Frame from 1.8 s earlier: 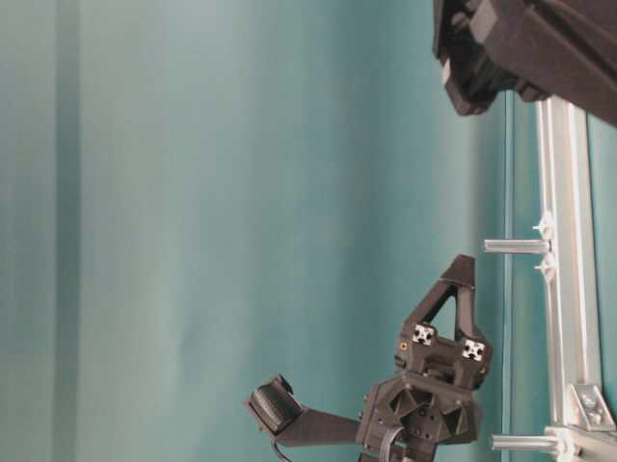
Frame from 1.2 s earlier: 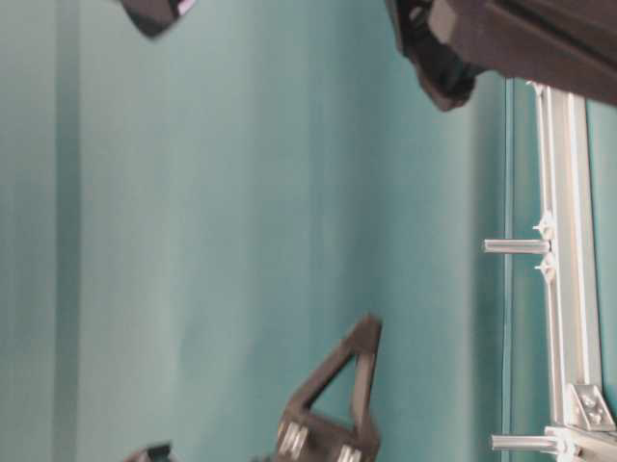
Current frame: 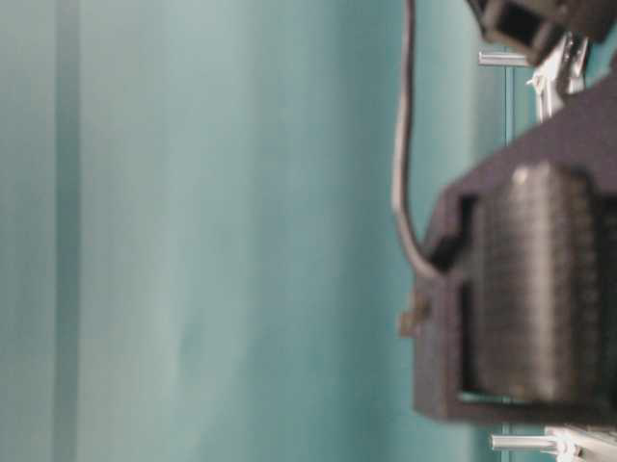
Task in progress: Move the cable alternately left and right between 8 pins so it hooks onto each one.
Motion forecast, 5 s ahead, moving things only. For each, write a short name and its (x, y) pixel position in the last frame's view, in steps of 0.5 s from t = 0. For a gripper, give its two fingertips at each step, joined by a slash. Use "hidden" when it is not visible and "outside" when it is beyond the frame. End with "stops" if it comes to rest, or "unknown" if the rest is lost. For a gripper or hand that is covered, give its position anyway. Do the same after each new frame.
white flat cable: hidden hidden hidden hidden hidden (608, 206) (609, 277) hidden hidden hidden hidden
robot's right gripper: outside outside outside outside outside outside/(602, 203) outside outside outside outside outside

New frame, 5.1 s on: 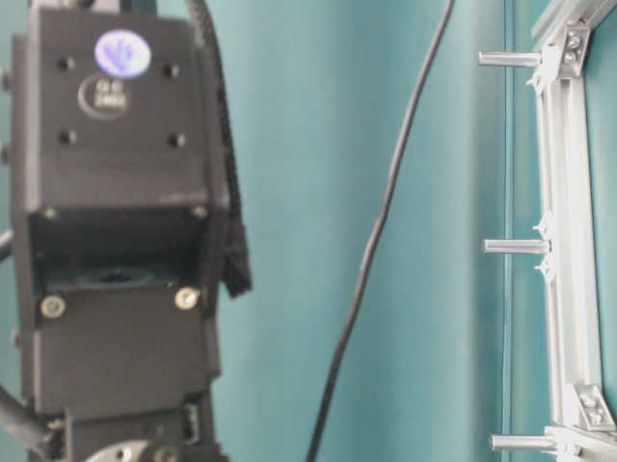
white flat cable: hidden hidden hidden (608, 398) (599, 397) (577, 434) hidden hidden hidden hidden (490, 448)
robot's right gripper: outside outside outside outside/(614, 440) (588, 417)/(579, 388) outside/(545, 456) outside outside outside outside/(462, 443) (448, 443)/(449, 420)

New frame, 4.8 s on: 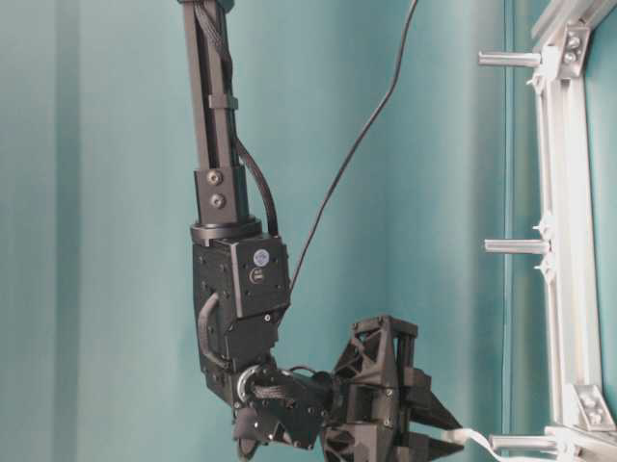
white flat cable: (488, 447) (494, 450) (499, 441) (504, 414) (509, 388) (534, 400) (547, 380) (528, 331) (516, 296) (505, 262) (497, 257)
robot's right gripper: (449, 451)/(450, 427) (460, 456)/(461, 433) (488, 446)/(489, 422) (488, 409)/(486, 385) (482, 358)/(482, 333) (501, 407)/(501, 381) (529, 339)/(526, 313) (503, 212)/(499, 189) (493, 133)/(490, 112) (439, 97)/(433, 78) (420, 67)/(410, 50)

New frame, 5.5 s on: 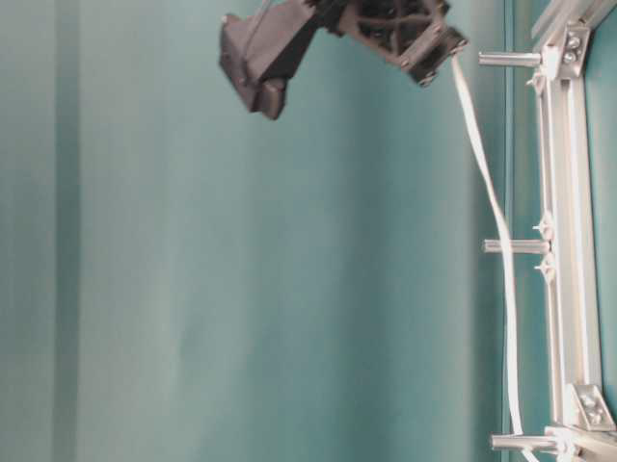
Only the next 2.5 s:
white flat cable: (506, 253) (525, 249) (540, 246) stops
robot's right gripper: (440, 44)/(427, 30) (477, 37)/(464, 25) (527, 26)/(517, 12) (559, 22)/(553, 8) (569, 36)/(563, 19) (553, 24)/outside

